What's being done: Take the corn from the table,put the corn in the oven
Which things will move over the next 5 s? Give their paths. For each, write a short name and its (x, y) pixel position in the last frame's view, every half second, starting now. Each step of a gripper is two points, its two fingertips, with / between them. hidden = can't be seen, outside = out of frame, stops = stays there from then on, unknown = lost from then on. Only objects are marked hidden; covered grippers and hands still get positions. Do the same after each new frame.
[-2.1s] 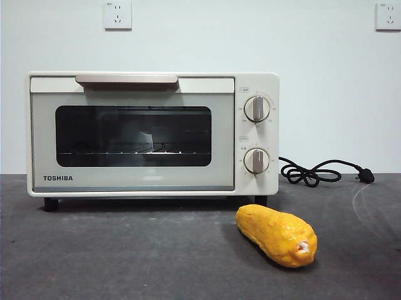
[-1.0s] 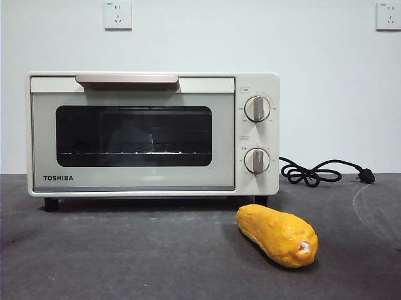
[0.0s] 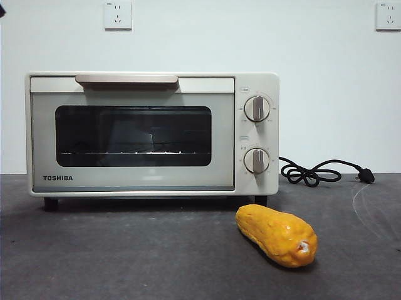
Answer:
yellow corn: (278, 235) (278, 235) (278, 235) (278, 232) (279, 228) (266, 50) hidden hidden hidden hidden hidden
oven door with glass window: (133, 133) (133, 133) (133, 133) (133, 133) (133, 133) (133, 133) (133, 133) (133, 133) (132, 133) (128, 140) (124, 170)
left gripper: (1, 17)/(5, 13) (15, 35)/(22, 29) (13, 44)/(21, 39) (23, 41)/(30, 36) (41, 32)/(46, 27) (88, 8)/(92, 4) (121, 31)/(125, 27) (132, 61)/(137, 58) (126, 77)/(131, 75) (100, 96)/(107, 94) (63, 83)/(71, 81)
right gripper: outside (262, 54)/(310, 74) (223, 163)/(292, 171) (232, 216)/(288, 208) (245, 231)/(280, 216) (231, 52)/(282, 43) outside outside outside outside outside

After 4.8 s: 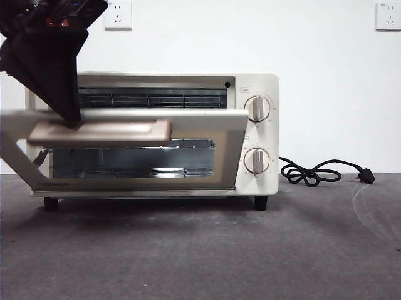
yellow corn: hidden hidden hidden (86, 82) (106, 125) (138, 132) (150, 131) (159, 141) stops
oven door with glass window: (125, 150) (124, 204) stops
left gripper: (71, 123)/(79, 121) (49, 16)/(58, 13) outside outside outside outside outside outside outside outside outside
right gripper: outside outside outside (68, 85)/(94, 69) (93, 130)/(115, 112) (129, 137)/(146, 121) (140, 138)/(156, 117) (131, 140)/(153, 113) (61, 131)/(91, 96) (32, 47)/(51, 39) outside

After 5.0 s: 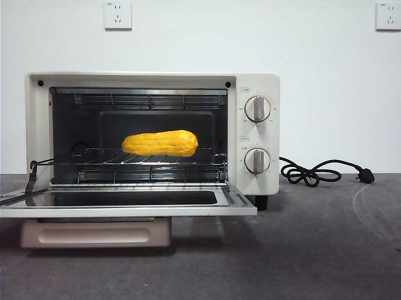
yellow corn: (161, 144) (161, 144) (161, 144) (161, 144) (161, 143) (163, 138) (166, 136) (167, 139) stops
oven door with glass window: (124, 204) (124, 204) (124, 204) (124, 204) (124, 201) (125, 172) (131, 136) (134, 133) stops
left gripper: outside outside outside outside outside (12, 196)/(14, 192) (37, 142)/(39, 138) (45, 123)/(48, 119) (44, 124)/(47, 120) (47, 69)/(49, 65) outside
right gripper: outside outside outside (298, 31)/(305, 36) (299, 40)/(306, 45) stops

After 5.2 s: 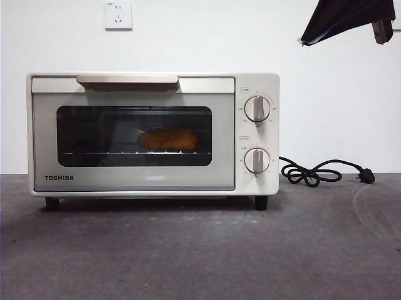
right gripper: (301, 40)/(308, 45) (301, 40)/(308, 45) (287, 45)/(293, 50) (292, 43)/(298, 47) (292, 43)/(298, 47) (291, 43)/(298, 47) (292, 43)/(298, 47) (292, 43)/(298, 47) (292, 43)/(298, 47) (295, 38)/(301, 43) (304, 26)/(310, 31)

